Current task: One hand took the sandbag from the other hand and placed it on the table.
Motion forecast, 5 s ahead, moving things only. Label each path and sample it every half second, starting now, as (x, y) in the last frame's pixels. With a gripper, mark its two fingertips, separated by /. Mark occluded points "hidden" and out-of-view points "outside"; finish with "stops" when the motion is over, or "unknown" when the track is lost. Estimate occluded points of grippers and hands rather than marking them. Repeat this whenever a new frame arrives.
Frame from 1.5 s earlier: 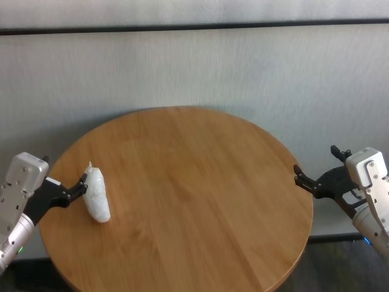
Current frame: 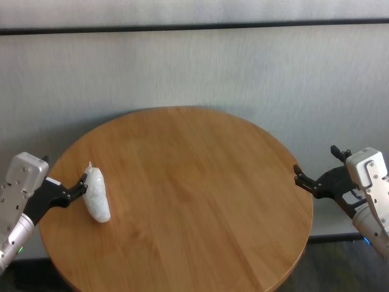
robot's left gripper: (46, 152)/(82, 169) (46, 152)/(82, 169) (47, 155)/(83, 172) (49, 167)/(85, 180) (57, 178)/(93, 186) (70, 184)/(106, 190) (75, 193)/(111, 198) (76, 195)/(112, 199) (80, 198)/(116, 202) stops

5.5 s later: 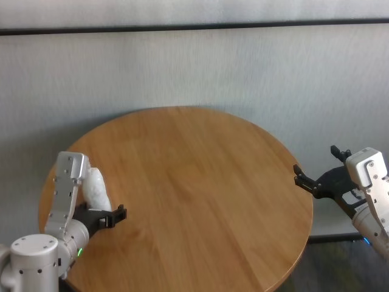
white sandbag: (97, 193) (98, 193) (99, 192) (102, 190) (104, 188) (106, 188) (107, 187) (108, 187) (109, 187) (109, 187) (116, 184)
robot's left gripper: (84, 201)/(118, 204) (84, 202)/(118, 205) (87, 202)/(116, 205) (91, 202)/(112, 204) (94, 203)/(109, 204) (95, 203)/(108, 204) (96, 203)/(106, 204) (97, 203)/(105, 204) (97, 203)/(105, 204) (97, 203)/(105, 204) (106, 200)/(113, 201)

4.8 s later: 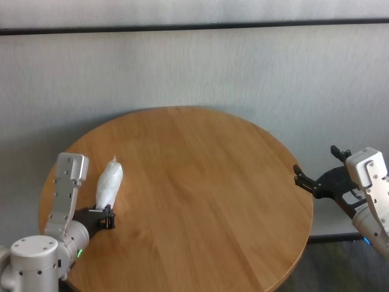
white sandbag: (109, 187) (126, 178) (133, 169) (124, 159) (124, 150) (137, 145) (150, 140) (165, 141) (179, 138) (188, 135) (194, 134)
robot's left gripper: (100, 202)/(108, 203) (115, 194)/(122, 195) (120, 184)/(127, 186) (110, 175)/(118, 177) (110, 166)/(117, 168) (122, 158)/(129, 161) (133, 155)/(140, 158) (146, 155)/(153, 159) (159, 152)/(166, 157) (169, 148)/(175, 154) (172, 148)/(179, 153)

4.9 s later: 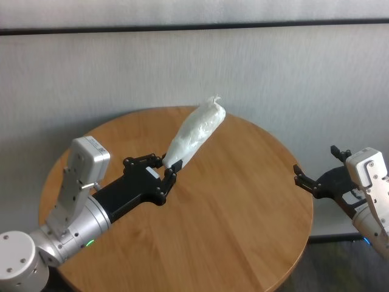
robot's right gripper: (294, 167)/(327, 150) (294, 167)/(327, 150) (294, 167)/(327, 150) (294, 167)/(327, 150) (291, 166)/(325, 149) (282, 165)/(314, 147) (274, 161)/(303, 145) (263, 156)/(287, 141) (244, 153)/(262, 141) (231, 150)/(246, 144) (224, 139)/(238, 138)

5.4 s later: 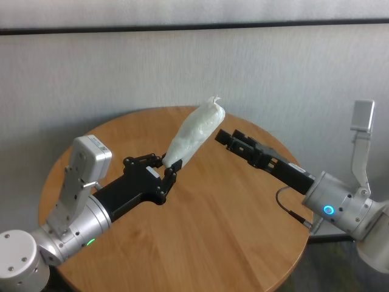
robot's right gripper: (218, 131)/(231, 132) (210, 126)/(223, 129) (204, 123)/(217, 127) (199, 120)/(212, 124) (193, 116)/(207, 120) (189, 116)/(203, 120) (187, 118)/(202, 123) (188, 118)/(201, 122) stops

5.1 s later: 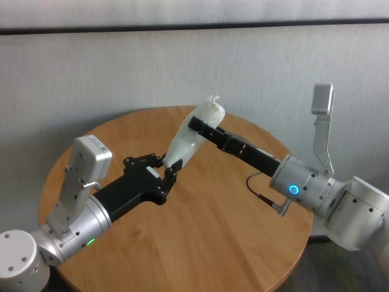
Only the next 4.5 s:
robot's left gripper: (172, 148)/(179, 154) (172, 148)/(179, 154) (172, 148)/(179, 154) (171, 146)/(181, 155) (167, 141)/(187, 158) (163, 138)/(191, 163) (163, 146)/(192, 173) (141, 151)/(172, 176) (108, 137)/(144, 157) (112, 121)/(150, 138)

